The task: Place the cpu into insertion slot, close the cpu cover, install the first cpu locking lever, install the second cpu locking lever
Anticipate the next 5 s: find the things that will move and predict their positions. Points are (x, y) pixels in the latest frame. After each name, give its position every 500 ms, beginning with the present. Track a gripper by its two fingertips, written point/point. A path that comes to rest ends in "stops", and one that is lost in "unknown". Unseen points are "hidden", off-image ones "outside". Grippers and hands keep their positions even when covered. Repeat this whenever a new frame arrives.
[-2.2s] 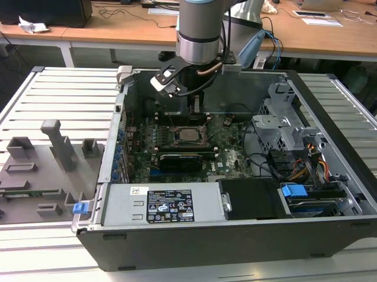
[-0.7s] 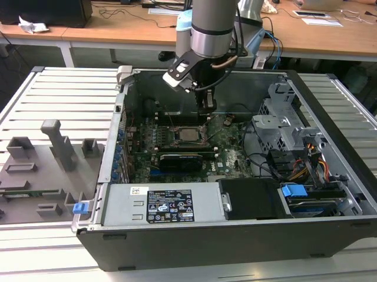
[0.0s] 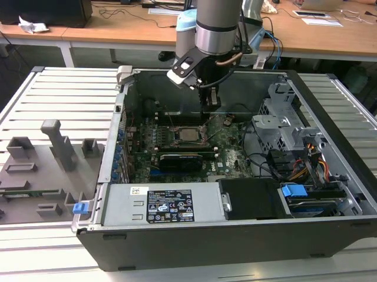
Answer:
gripper: (205, 119)/(205, 119) (210, 119)/(210, 118) (215, 118)/(214, 118) (216, 118)/(216, 118) (223, 118)/(223, 118) (226, 119)/(226, 118) (228, 120)/(228, 119) (228, 124)/(228, 123) (225, 124)/(225, 124) (222, 124)/(222, 124) (218, 124)/(218, 124)

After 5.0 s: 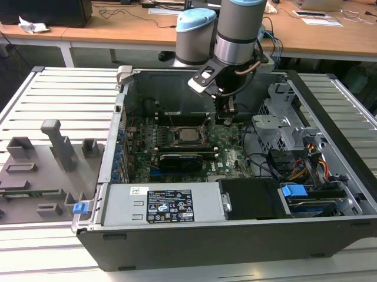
metal CPU cover: (207, 126) (203, 126) (200, 126) (197, 127) (195, 129) (193, 130) (191, 132) (190, 134) stops
gripper: (218, 124)/(218, 124) (214, 124)/(214, 124) (207, 124)/(207, 124) (202, 126)/(202, 126) (195, 130)/(195, 130) (190, 132)/(190, 131) (185, 133)/(185, 132) (182, 135)/(182, 135) (182, 136)/(182, 136) (182, 134)/(182, 134) (185, 133)/(185, 133)

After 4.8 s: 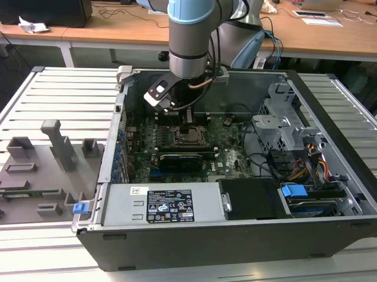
gripper: (183, 133)/(183, 133) (187, 133)/(187, 133) (189, 133)/(189, 133) (189, 132)/(189, 132) (189, 131)/(189, 131) (189, 130)/(189, 129) (190, 128)/(190, 128) (190, 122)/(190, 121) (191, 117)/(191, 117) stops

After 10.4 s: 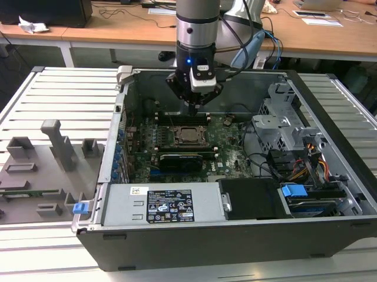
gripper: (193, 115)/(192, 115) (193, 115)/(192, 115) (193, 115)/(192, 115) (192, 115)/(192, 115) (192, 115)/(192, 115) (192, 115)/(192, 115) (192, 115)/(192, 115) (190, 115)/(189, 115) (185, 115)/(184, 115) (181, 115)/(181, 115) (178, 115)/(178, 115)

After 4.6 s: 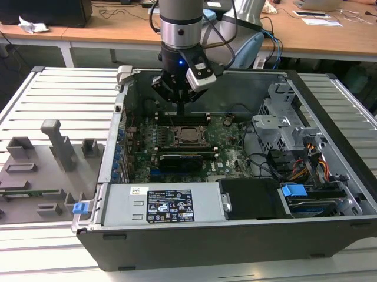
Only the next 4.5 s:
gripper: (180, 115)/(180, 115) (177, 115)/(177, 115) (175, 115)/(175, 115) (175, 116)/(174, 116) (173, 116)/(173, 116) (171, 116)/(171, 116) (167, 116)/(167, 116) (163, 117)/(163, 117) (162, 116)/(161, 116) (162, 113)/(161, 113)

